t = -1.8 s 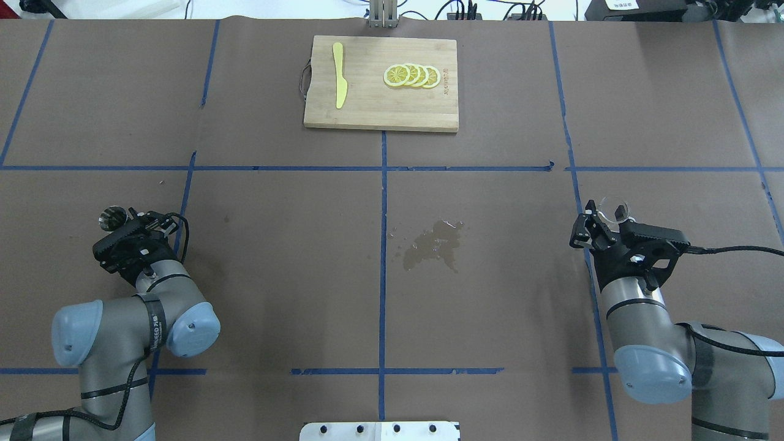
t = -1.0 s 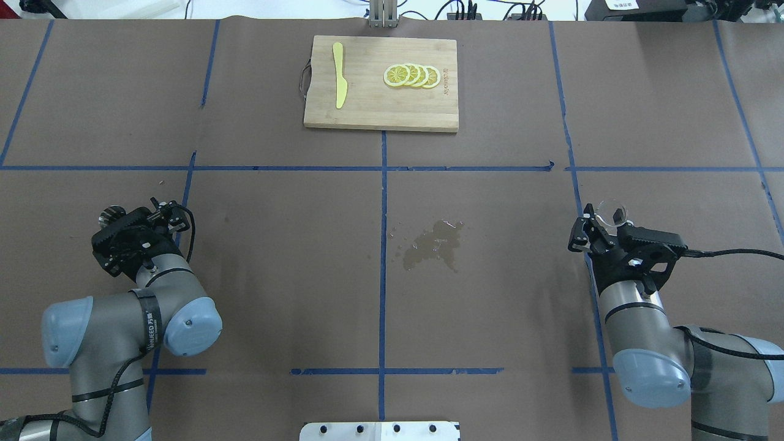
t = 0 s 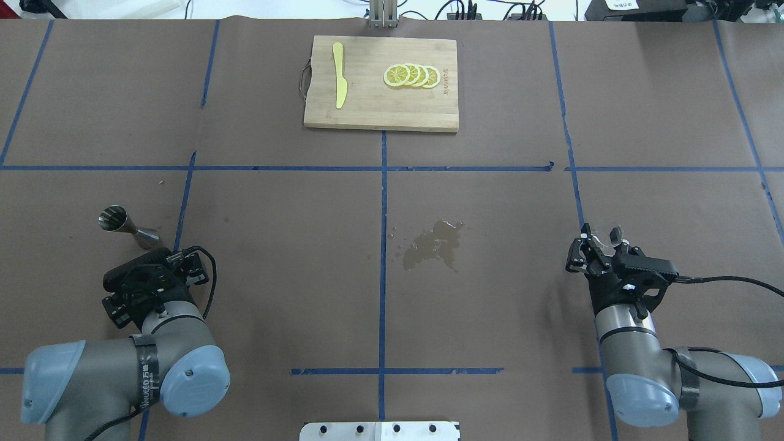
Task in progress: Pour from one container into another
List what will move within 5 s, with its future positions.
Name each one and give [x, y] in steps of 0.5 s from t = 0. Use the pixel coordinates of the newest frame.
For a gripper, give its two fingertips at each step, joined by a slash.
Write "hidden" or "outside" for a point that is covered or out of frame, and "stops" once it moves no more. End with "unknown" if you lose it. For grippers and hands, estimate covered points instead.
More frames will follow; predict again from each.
small clear glass cup: [600, 239] [604, 242] [606, 246] [609, 248] [615, 253] stops
robot's left gripper: [122, 280]/[173, 255] [125, 276]/[180, 253] [123, 269]/[179, 247] [120, 262]/[177, 240] [117, 257]/[174, 235] [115, 253]/[173, 231] [115, 249]/[173, 228] [114, 248]/[173, 227] [124, 246]/[183, 226] [128, 246]/[189, 227] [150, 235]/[214, 222]
robot's right gripper: [586, 225]/[612, 228] [592, 228]/[617, 231] [593, 232]/[618, 235] [594, 233]/[620, 237] [586, 237]/[631, 243] [584, 239]/[631, 246] [599, 243]/[647, 249] [598, 249]/[647, 256] [610, 268]/[662, 273] [603, 301]/[656, 304] [653, 270]/[706, 272]

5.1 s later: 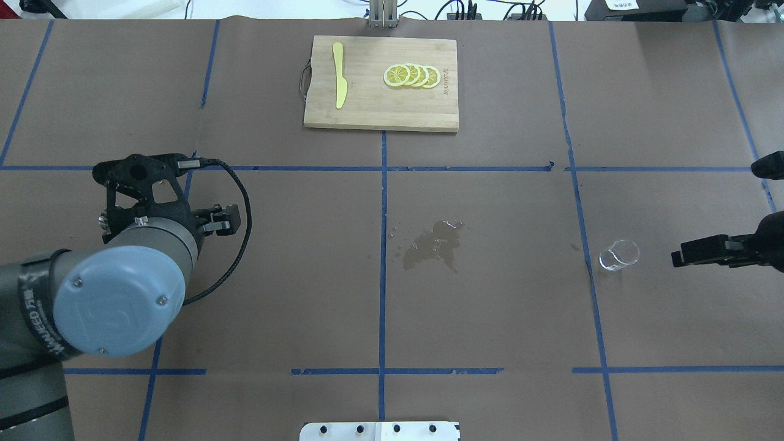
robot's left gripper: [150, 222]/[216, 211] [134, 158]/[202, 162] [45, 63]/[112, 88] outside outside outside outside outside outside stops
robot's right gripper: [673, 260]/[725, 261] [727, 217]/[776, 209] [773, 164]/outside outside outside outside outside outside outside outside outside

